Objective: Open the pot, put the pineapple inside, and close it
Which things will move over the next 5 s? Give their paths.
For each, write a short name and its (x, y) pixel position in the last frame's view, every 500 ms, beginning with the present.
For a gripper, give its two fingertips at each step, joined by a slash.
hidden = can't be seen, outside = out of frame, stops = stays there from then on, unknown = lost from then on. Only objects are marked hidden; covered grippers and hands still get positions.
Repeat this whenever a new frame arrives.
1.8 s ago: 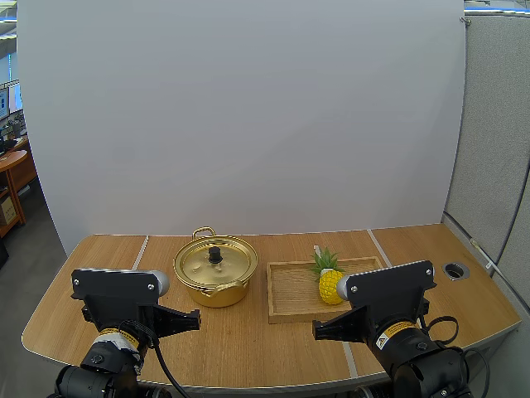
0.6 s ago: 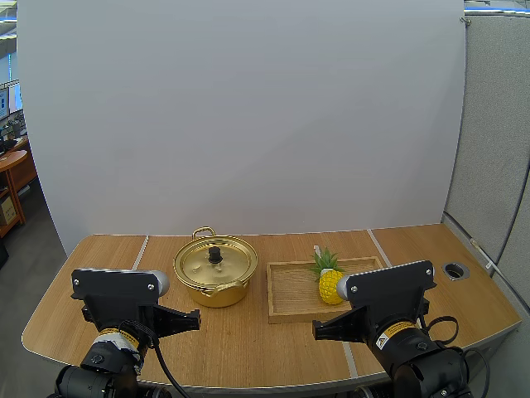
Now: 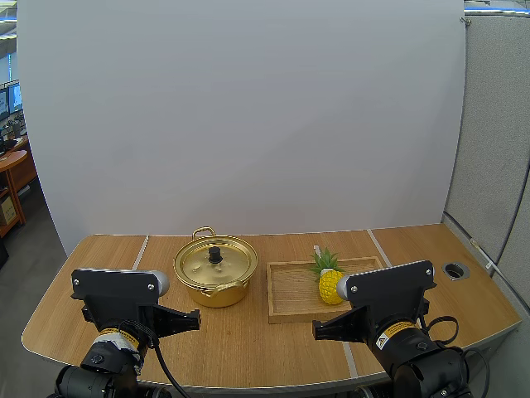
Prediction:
robot's left gripper: (154, 291)/(154, 291) (154, 291)/(154, 291) (154, 291)/(154, 291) (154, 291)/(154, 291) (153, 288)/(153, 288) (128, 220)/(128, 220) (108, 209)/(108, 209) (152, 224)/(152, 224) (180, 228)/(180, 228) (168, 227)/(198, 230) (162, 225)/(204, 232)
robot's right gripper: (358, 301)/(358, 301) (358, 301)/(358, 301) (358, 301)/(358, 301) (358, 301)/(358, 301) (358, 301)/(358, 301) (373, 242)/(373, 242) (386, 242)/(386, 242) (377, 256)/(377, 256) (360, 273)/(360, 273) (357, 268)/(357, 268) (357, 268)/(357, 268)

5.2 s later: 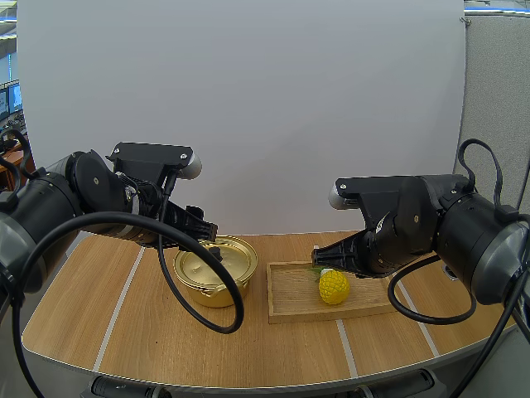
robot's left gripper: (162, 225)/(204, 232) (162, 225)/(204, 232) (162, 225)/(204, 232) (162, 224)/(204, 233) (162, 224)/(204, 233) (162, 224)/(204, 233) (162, 224)/(204, 233) (162, 224)/(204, 233) (143, 214)/(183, 232) (139, 214)/(177, 236) (182, 207)/(212, 226)
robot's right gripper: (357, 268)/(357, 268) (357, 268)/(357, 268) (357, 269)/(358, 269) (357, 268)/(357, 268) (357, 268)/(357, 268) (353, 272)/(360, 272) (331, 273)/(375, 266) stops

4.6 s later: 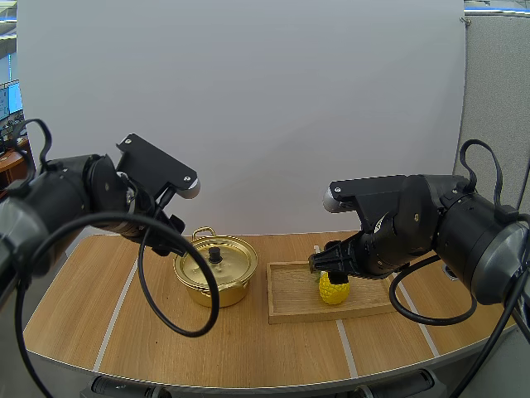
gold pot lid with black knob: (215, 260) (215, 260) (215, 260) (215, 260) (215, 260) (215, 260) (213, 224) (207, 134) hidden hidden hidden
robot's left gripper: (144, 211)/(179, 235) (186, 209)/(215, 227) (201, 228)/(228, 241) (210, 230)/(235, 245) (208, 243)/(232, 258) (209, 248)/(233, 262) (217, 253)/(226, 258) (207, 136)/(218, 143) outside outside outside

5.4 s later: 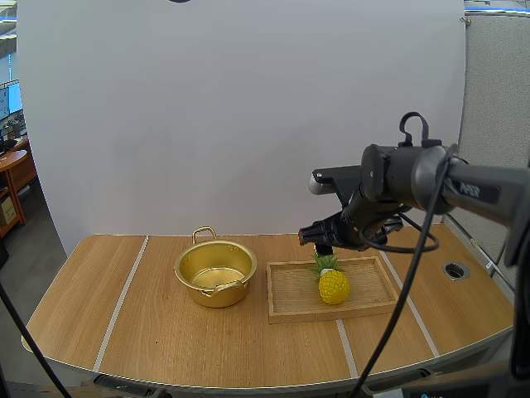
toy pineapple: (331, 279) (331, 279) (331, 279) (331, 279) (331, 277) (319, 258) (261, 212) (229, 220) (222, 244) (219, 256) (216, 267)
robot's right gripper: (320, 253)/(359, 248) (316, 265)/(352, 260) (316, 278)/(350, 272) (316, 289)/(350, 284) (318, 297)/(347, 292) (315, 262)/(345, 258) (249, 214)/(281, 205) (219, 239)/(247, 227) (210, 267)/(236, 254) (204, 277)/(230, 263) (207, 292)/(233, 278)

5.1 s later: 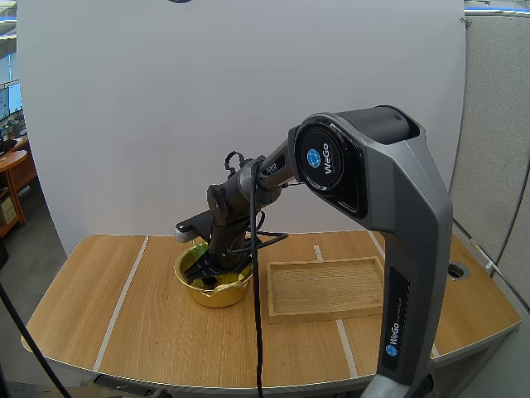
gold pot lid with black knob: hidden hidden hidden hidden hidden hidden hidden hidden hidden (166, 54) (188, 164)
robot's left gripper: outside outside outside outside outside outside outside outside outside (159, 35)/(174, 41) (190, 153)/(202, 159)
robot's right gripper: (207, 292)/(232, 278) (205, 289)/(234, 273) (210, 185)/(251, 172) (279, 186)/(327, 171) (309, 238)/(358, 222) (308, 264)/(356, 247) (336, 288)/(337, 288) stops

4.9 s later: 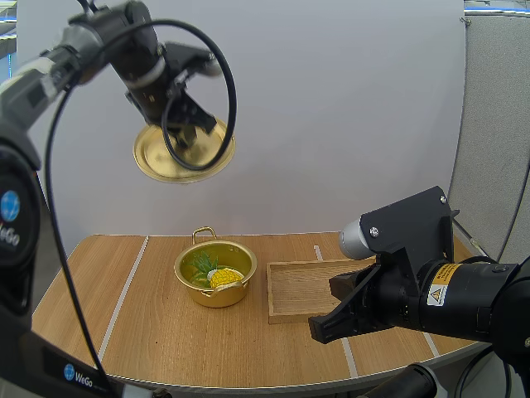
gold pot lid with black knob: (184, 149) (203, 221) (208, 239) (214, 257) (214, 259) stops
robot's left gripper: (183, 133)/(195, 139) (203, 210)/(213, 215) (210, 240)/(219, 246) (214, 246)/(223, 252) (215, 255)/(224, 261) (203, 237)/(227, 252) (182, 127)/(215, 149) (132, 51)/(181, 79) (105, 33)/(105, 33) (114, 190)/(114, 190) (129, 168)/(129, 168)
robot's right gripper: (336, 287)/(336, 287) (338, 286)/(338, 286) (338, 286)/(338, 286) (338, 286)/(338, 286) (338, 286)/(338, 286) (338, 286)/(338, 286) (338, 286)/(338, 286) (339, 286)/(339, 286) (347, 273)/(347, 273) (367, 228)/(367, 228) (378, 192)/(378, 192)

